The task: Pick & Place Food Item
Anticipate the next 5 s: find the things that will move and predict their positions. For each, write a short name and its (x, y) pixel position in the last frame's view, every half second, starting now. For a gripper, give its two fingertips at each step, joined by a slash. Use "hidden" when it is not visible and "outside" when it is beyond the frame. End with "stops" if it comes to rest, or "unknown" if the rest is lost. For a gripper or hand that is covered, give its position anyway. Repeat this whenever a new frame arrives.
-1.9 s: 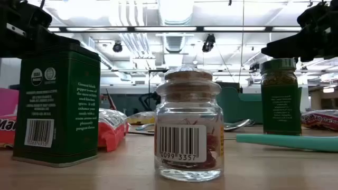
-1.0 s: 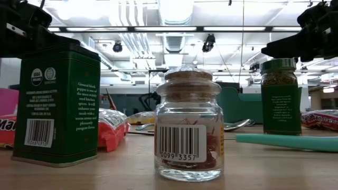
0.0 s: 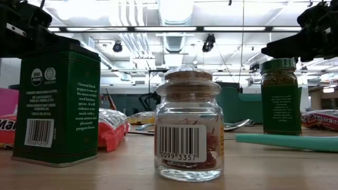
robot's right gripper: (267, 47)/(262, 51) (276, 23)/(267, 32) (268, 2)/(260, 10) (239, 15)/(236, 20) (257, 22)/(257, 26) (294, 60)/(297, 60) (306, 81)/(315, 78) (309, 105)/(321, 100) (315, 118)/(328, 112) (317, 127)/(329, 120) (322, 125)/(327, 122)

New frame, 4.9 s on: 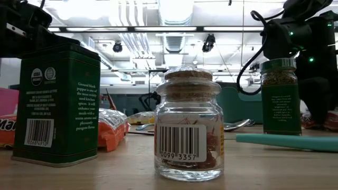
red snack packet: (323, 120) (323, 118) (316, 99) (297, 74) (264, 52) (256, 52) (251, 63) (256, 76) (262, 88) (266, 98) (266, 99)
robot's right gripper: (321, 125)/(328, 121) (324, 123)/(325, 123) (315, 102)/(315, 102) (277, 63)/(277, 63) (258, 45)/(258, 45) (251, 46)/(251, 46) (250, 60)/(250, 60) (261, 80)/(262, 80) (265, 94)/(265, 94) (267, 98)/(267, 98) (267, 99)/(267, 99)

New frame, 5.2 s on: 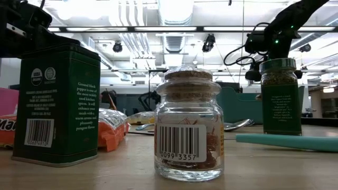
robot's right gripper: (267, 99)/(267, 99) (266, 99)/(267, 99) (265, 99)/(265, 99) (265, 99)/(267, 98) (258, 98)/(266, 97) (245, 93)/(253, 94) (227, 74)/(233, 77) (227, 48)/(228, 53) (233, 39)/(233, 46) stops

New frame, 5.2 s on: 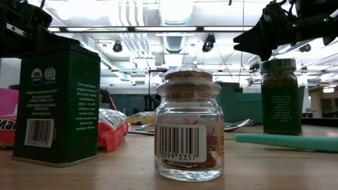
robot's left gripper: (79, 45)/(79, 45) (89, 50)/(89, 50) (105, 42)/(105, 42) (129, 66)/(133, 63) (138, 94)/(144, 90) (146, 108)/(146, 111) (150, 109)/(146, 116) (151, 116)/(146, 126) (151, 114)/(146, 125) (153, 114)/(149, 124) (152, 117)/(149, 125)

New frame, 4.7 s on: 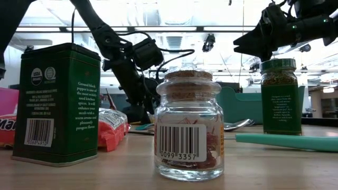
yellow snack packet: (145, 118) (145, 118) (145, 118) (145, 118) (146, 116) (147, 109) (162, 92) (186, 65) (201, 53) (220, 57) (233, 70)
robot's left gripper: (153, 115)/(149, 126) (151, 119)/(150, 123) (151, 121)/(151, 121) (151, 117)/(151, 117) (152, 116)/(152, 116) (155, 102)/(155, 102) (171, 81)/(171, 81) (186, 55)/(186, 55) (195, 39)/(195, 39) (219, 43)/(219, 43) (231, 56)/(231, 56)

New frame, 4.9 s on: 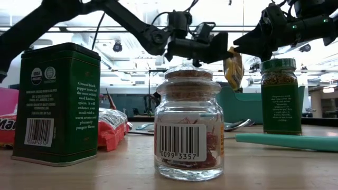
yellow snack packet: (233, 69) (232, 78) (236, 92) (243, 105) stops
robot's left gripper: (231, 55)/(231, 55) (229, 69)/(229, 69) (228, 70)/(232, 69) (227, 70)/(234, 67) (224, 58)/(230, 55) (190, 50)/(195, 47) (128, 62)/(133, 61) (87, 79)/(93, 80) (80, 85)/(84, 87) (82, 91)/(85, 91) (82, 101)/(84, 101)

